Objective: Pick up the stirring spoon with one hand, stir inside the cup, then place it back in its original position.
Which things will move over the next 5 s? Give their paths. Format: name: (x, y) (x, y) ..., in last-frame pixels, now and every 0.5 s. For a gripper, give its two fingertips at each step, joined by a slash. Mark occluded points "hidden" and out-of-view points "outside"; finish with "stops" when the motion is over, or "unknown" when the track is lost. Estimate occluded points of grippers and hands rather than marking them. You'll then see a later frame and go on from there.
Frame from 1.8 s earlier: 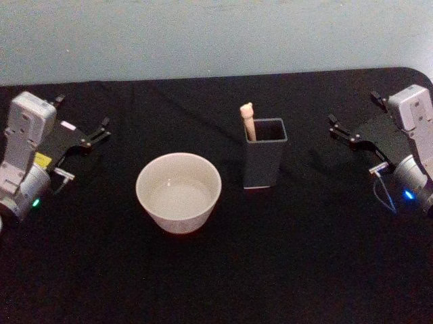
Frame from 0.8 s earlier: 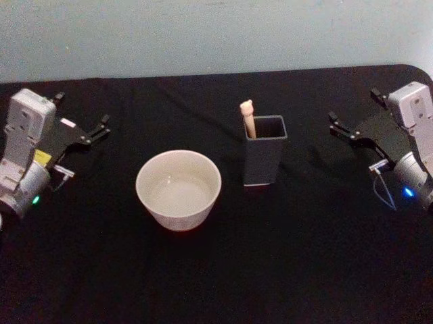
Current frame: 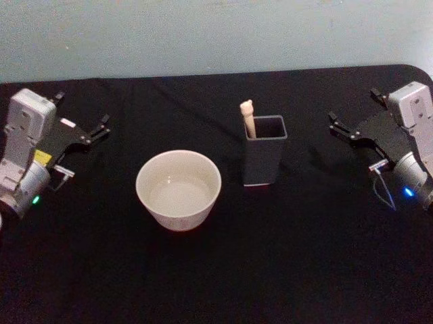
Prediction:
robot's right gripper: (333, 114)/(373, 91) (331, 113)/(370, 91) (309, 116)/(346, 93) (280, 119)/(313, 92) (251, 130)/(279, 100) (237, 123)/(265, 96) (232, 118)/(260, 93) (229, 121)/(258, 96) (230, 121)/(257, 96) (235, 115)/(251, 101) (242, 111)/(247, 106)

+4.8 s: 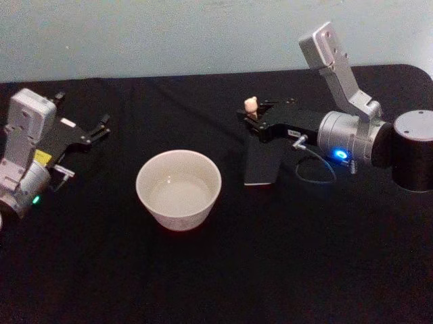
metal spoon with bear-shaped wooden handle: (254, 137) (255, 130) (257, 119) (262, 98) (260, 79) (231, 88) (200, 122) (186, 152) (183, 163) (187, 164) (195, 163)
robot's right gripper: (240, 112)/(248, 105) (242, 110)/(247, 106) (246, 91)/(252, 86) (257, 63)/(264, 58) (258, 40)/(265, 35) (220, 50)/(227, 44) (188, 94)/(194, 88) (176, 129)/(181, 122) (172, 141)/(178, 133) (175, 141)/(180, 133) (185, 142)/(190, 134)

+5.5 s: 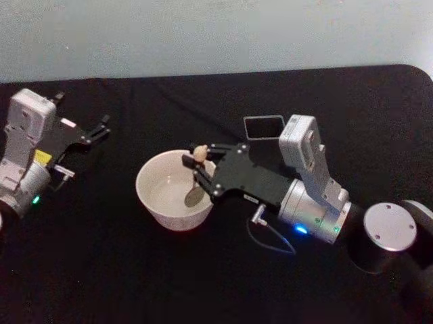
metal spoon with bear-shaped wooden handle: (197, 177) (185, 187) (177, 181) (184, 169) (192, 172) (192, 186) (179, 183) (180, 171) (193, 164) (196, 175) (187, 184)
robot's right gripper: (185, 157)/(191, 149) (173, 168)/(178, 160) (163, 157)/(168, 150) (173, 141)/(179, 134) (187, 141)/(193, 134) (181, 164)/(186, 157) (164, 164)/(170, 156) (168, 143)/(174, 137) (184, 141)/(190, 135) (189, 150)/(194, 143) (176, 168)/(181, 161)

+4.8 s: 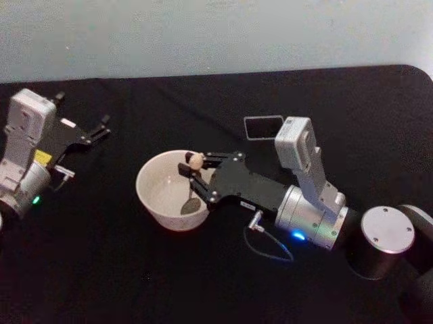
metal spoon with bear-shaped wooden handle: (193, 185) (179, 183) (181, 163) (188, 154) (195, 144) (207, 126) (240, 97) (267, 83) (275, 94) (270, 114) (265, 136)
robot's right gripper: (182, 164)/(187, 157) (167, 163)/(172, 156) (171, 138)/(177, 132) (186, 136)/(192, 130) (189, 128)/(195, 122) (198, 91)/(205, 85) (234, 56)/(242, 50) (269, 50)/(277, 44) (275, 63)/(283, 58) (266, 85)/(274, 80) (261, 112)/(268, 107)

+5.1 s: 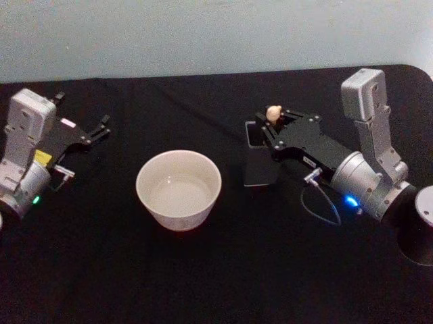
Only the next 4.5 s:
metal spoon with bear-shaped wooden handle: (264, 139) (263, 142) (252, 138) stops
robot's right gripper: (261, 114)/(268, 110) (260, 116)/(267, 112) (253, 119)/(272, 106) (246, 124)/(280, 100) (273, 81)/(316, 62) (301, 110)/(342, 96) stops

